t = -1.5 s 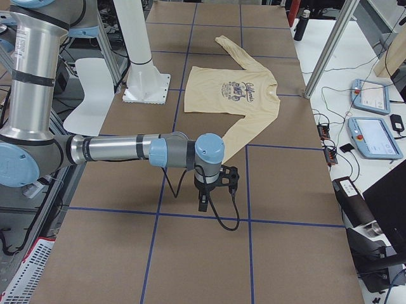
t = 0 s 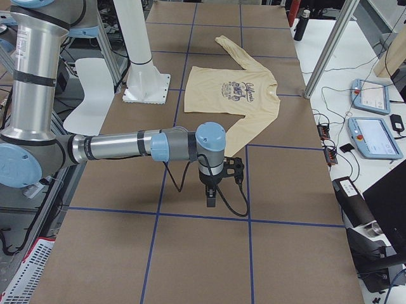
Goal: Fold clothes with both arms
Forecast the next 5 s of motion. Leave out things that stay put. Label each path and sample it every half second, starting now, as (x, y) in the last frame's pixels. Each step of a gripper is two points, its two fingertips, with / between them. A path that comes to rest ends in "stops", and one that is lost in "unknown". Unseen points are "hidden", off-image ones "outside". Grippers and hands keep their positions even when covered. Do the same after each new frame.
robot's right gripper: (210, 183)/(211, 204) (222, 174)/(226, 194) (234, 162)/(242, 181) (235, 147)/(241, 167) (226, 137)/(228, 155) (215, 144)/(215, 160) (212, 159)/(213, 172) (210, 164)/(211, 173) (211, 165)/(212, 172) (213, 169)/(213, 169) (218, 159)/(218, 159)

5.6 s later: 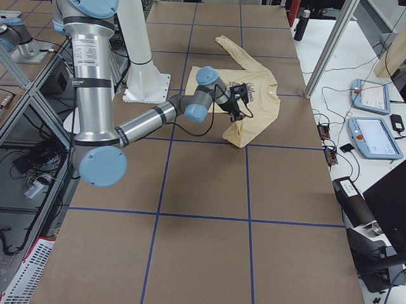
yellow long-sleeved shirt: (237, 95) (236, 92) (235, 89) stops
robot's left gripper: outside outside outside outside outside outside outside (232, 10)/(226, 15) (229, 19)/(225, 25) (225, 29)/(222, 34) (222, 35)/(219, 40)
robot's right gripper: (241, 118)/(241, 118) (255, 79)/(255, 80) (263, 61)/(262, 62) (257, 53)/(257, 53) (255, 40)/(254, 42) (255, 25)/(250, 33) (251, 42)/(248, 51) (238, 72)/(239, 83) (234, 109)/(238, 122) (229, 135)/(235, 152) (229, 137)/(234, 154)

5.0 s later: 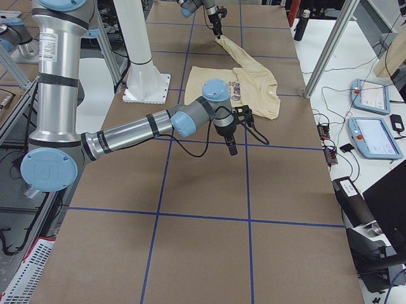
robot's left gripper: (221, 36)/(219, 40) (219, 39)/(217, 42) (218, 39)/(217, 42) (218, 40)/(218, 40) (223, 42)/(223, 42) (237, 51)/(237, 51) (258, 68)/(258, 69) (268, 81)/(269, 83) (264, 78)/(266, 85) (247, 64)/(244, 70) (229, 47)/(224, 52)
robot's right gripper: (229, 137)/(234, 154) (229, 137)/(234, 154) (229, 136)/(234, 153) (229, 136)/(235, 153) (230, 136)/(235, 153) (230, 136)/(236, 152) (230, 136)/(236, 153) (231, 137)/(236, 154) (233, 134)/(238, 150) (233, 113)/(235, 129) (213, 98)/(213, 112)

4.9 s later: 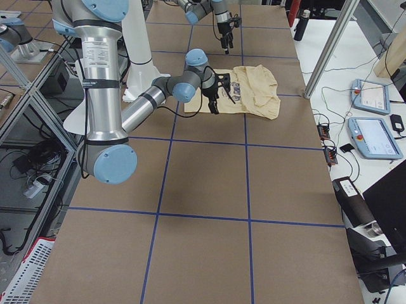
robot's left gripper: (233, 50)/(228, 56) (214, 48)/(211, 52) (200, 56)/(197, 61) (195, 63)/(194, 65) (195, 66)/(194, 68) stops
robot's right gripper: (219, 100)/(219, 114) (200, 100)/(199, 113) (197, 101)/(196, 113) (198, 101)/(196, 113) (198, 101)/(196, 114) (198, 102)/(196, 114) (198, 102)/(196, 115) (197, 103)/(196, 115) (197, 102)/(195, 114) (195, 102)/(193, 113) (192, 106)/(190, 113)

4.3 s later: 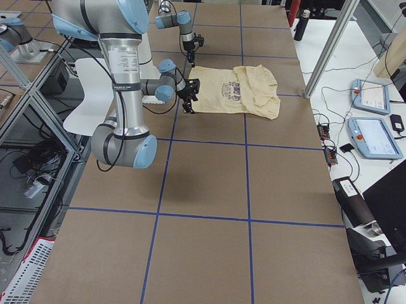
yellow long-sleeved shirt: (233, 91) (233, 91) (233, 91) (233, 91) (227, 88) (221, 85) (215, 82) (209, 82) (214, 85) (220, 87) (223, 87)
robot's left gripper: (194, 68)/(194, 68) (194, 68)/(194, 68) (194, 68)/(194, 68) (194, 68)/(194, 68) (194, 68)/(194, 68) (191, 62)/(191, 62) (177, 37)/(177, 37) (174, 34)/(174, 34) (188, 48)/(188, 48) (215, 48)/(215, 48) (231, 51)/(231, 51)
robot's right gripper: (196, 102)/(194, 113) (193, 104)/(191, 113) (190, 108)/(189, 113) (189, 109)/(188, 113) (188, 110)/(188, 110) (187, 99)/(187, 99) (173, 82)/(173, 82) (170, 77)/(170, 77) (193, 84)/(193, 84) (220, 89)/(220, 89) (233, 91)/(233, 91)

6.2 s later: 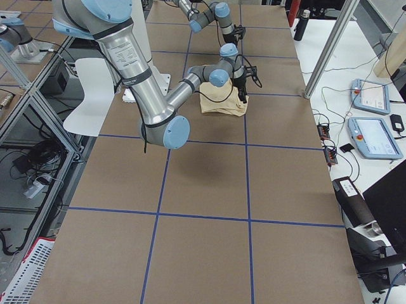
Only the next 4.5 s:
yellow long-sleeved shirt: (223, 89) (223, 89) (223, 89) (223, 89) (223, 89) (225, 86) (228, 83) (234, 80) (244, 78) (255, 75)
robot's left gripper: (236, 55)/(234, 60) (223, 49)/(219, 56) (208, 59)/(206, 65) (205, 64)/(203, 70) (203, 69)/(201, 72) (203, 70)/(202, 70) (217, 63)/(217, 64) (248, 60)/(247, 60) (274, 55)/(274, 55) (274, 47)/(270, 54)
robot's right gripper: (245, 96)/(245, 103) (240, 98)/(242, 111) (239, 102)/(241, 115) (239, 101)/(241, 114) (239, 101)/(241, 114) (239, 101)/(241, 115) (239, 102)/(241, 115) (239, 101)/(241, 114) (238, 100)/(240, 113) (239, 91)/(240, 103)

